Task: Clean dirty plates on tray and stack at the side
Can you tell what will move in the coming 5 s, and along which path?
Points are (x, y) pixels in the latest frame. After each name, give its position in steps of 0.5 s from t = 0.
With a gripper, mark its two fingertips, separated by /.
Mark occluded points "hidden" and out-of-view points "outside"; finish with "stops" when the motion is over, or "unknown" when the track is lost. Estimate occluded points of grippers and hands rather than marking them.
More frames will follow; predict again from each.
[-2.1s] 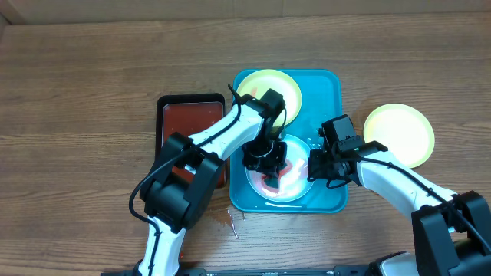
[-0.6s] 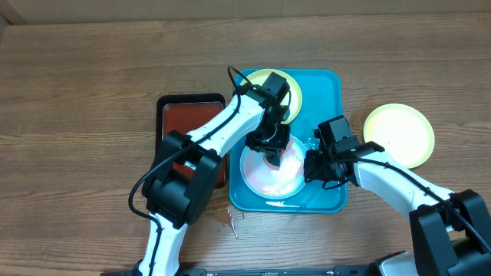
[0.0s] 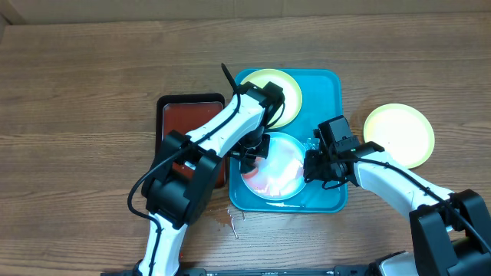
light blue plate: (274, 166) (274, 167) (275, 167) (260, 131) (235, 114) (199, 125) stops
green and red sponge: (251, 162) (220, 156) (181, 162) stops
robot's left gripper: (244, 162)/(244, 162) (192, 128)/(193, 128) (177, 161)/(180, 160) (160, 133)/(190, 123) (135, 102)/(177, 87) (131, 109)/(175, 94) stops
robot's right gripper: (310, 170)/(310, 170) (310, 170)/(310, 170) (311, 172)/(311, 172) (321, 143)/(321, 143) (261, 105)/(261, 105) (238, 121)/(238, 121) stops

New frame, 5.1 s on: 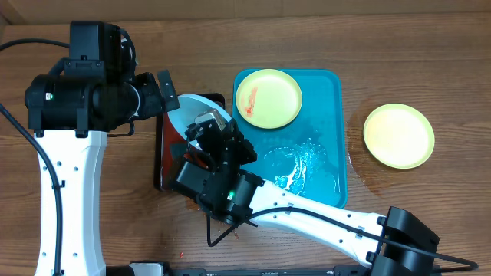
light blue plate: (199, 125) (210, 127) (351, 90) (397, 135) stops
yellow plate: (269, 98) (269, 98) (269, 98) (269, 98) (269, 98) (272, 104) (278, 113) (282, 126) (282, 145) (279, 152) (278, 154)
robot's left gripper: (131, 109)/(175, 94) (131, 109)/(175, 94) (131, 109)/(175, 94) (131, 110)/(175, 94) (131, 110)/(175, 94) (131, 110)/(175, 94) (131, 110)/(175, 94) (131, 109)/(175, 94) (131, 103)/(175, 88) (146, 123)/(180, 113) (168, 153)/(191, 148)
robot's right gripper: (238, 123)/(238, 123) (252, 119)/(252, 119) (393, 116)/(393, 116) (418, 161)/(419, 163) (391, 106)/(404, 114) (300, 96)/(318, 95) (302, 106)/(305, 106) (324, 120)/(324, 120) (314, 150)/(315, 150) (314, 147)/(323, 148) (321, 143)/(331, 144)

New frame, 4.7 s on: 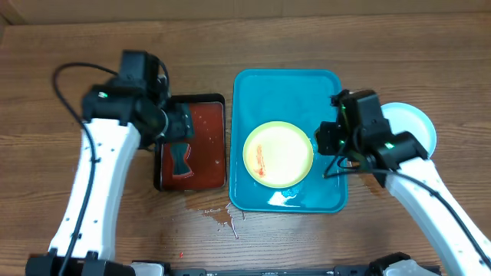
green and red sponge: (181, 159) (181, 159) (185, 162) (190, 156) (192, 152) (191, 142) (204, 135) (257, 133) (258, 152) (260, 149) (273, 163)
robot's left gripper: (160, 137)/(191, 129) (173, 162)/(189, 158) (186, 163)/(186, 162) (185, 152)/(200, 150) (194, 155)/(194, 155) (190, 136)/(190, 136) (201, 130)/(201, 130) (264, 141)/(264, 141) (249, 151)/(249, 151) (268, 146)/(268, 146) (280, 168)/(280, 168)
robot's right gripper: (317, 135)/(328, 136) (321, 144)/(331, 144) (324, 146)/(333, 146) (325, 147)/(341, 148) (324, 152)/(341, 154) (307, 156)/(320, 157) (306, 159)/(308, 159) stops

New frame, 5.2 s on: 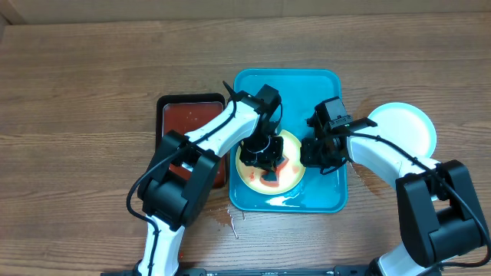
yellow plate: (271, 160) (269, 159) (270, 155) (271, 155) (270, 155) (270, 154) (270, 151) (271, 150) (271, 150) (270, 157) (257, 128)
green and red sponge: (273, 170) (247, 156) (259, 148) (272, 162) (255, 163) (250, 153) (249, 142) (239, 135) (192, 147) (195, 155) (195, 154)
robot's left gripper: (271, 170)/(271, 170) (238, 154)/(238, 154) (253, 145)/(253, 145) (281, 164)/(282, 164) (247, 168)/(247, 168) (242, 141)/(243, 141) (271, 134)/(271, 134) (223, 122)/(224, 122) (191, 148)/(191, 148) (174, 148)/(195, 142) (113, 121)/(152, 101)
robot's right gripper: (304, 162)/(307, 162) (303, 162)/(305, 162) (302, 163)/(305, 163) (302, 163)/(305, 163) (302, 163)/(305, 163) (301, 163)/(304, 163) (302, 163)/(305, 164) (302, 163)/(305, 164) (302, 163)/(305, 163) (305, 160)/(305, 160) (301, 121)/(301, 121)

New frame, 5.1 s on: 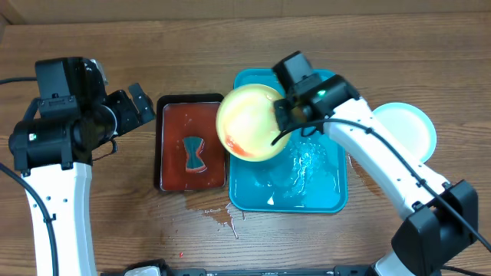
yellow plate: (254, 123) (198, 120) (198, 113) (189, 120) (189, 120) (191, 117) (194, 114) (197, 112) (272, 74) (373, 90) (400, 135)
robot's right gripper: (286, 112)/(286, 112) (238, 108)/(238, 108) (236, 110)/(236, 110) (228, 118)/(228, 118) (229, 117)/(229, 117) (229, 117)/(229, 117) (239, 105)/(239, 105) (236, 107)/(236, 107) (273, 82)/(273, 82) (431, 126)/(431, 126) (412, 150)/(423, 166)

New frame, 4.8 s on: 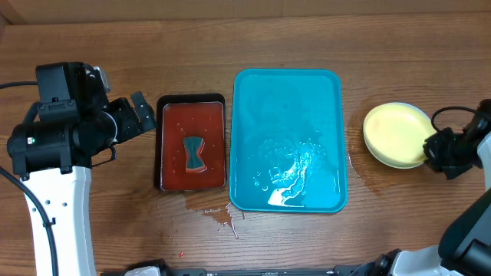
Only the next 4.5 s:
robot's left gripper: (112, 130)/(152, 111) (112, 130)/(152, 111) (112, 130)/(152, 111) (112, 130)/(152, 111) (112, 130)/(152, 111) (112, 130)/(152, 111) (112, 130)/(152, 111) (112, 130)/(152, 111) (114, 120)/(161, 115) (134, 153)/(179, 157)
robot's right gripper: (421, 155)/(425, 162) (384, 125)/(398, 136) (314, 144)/(342, 142) (349, 118)/(392, 101) (366, 156)/(411, 150) (356, 156)/(398, 149) stops

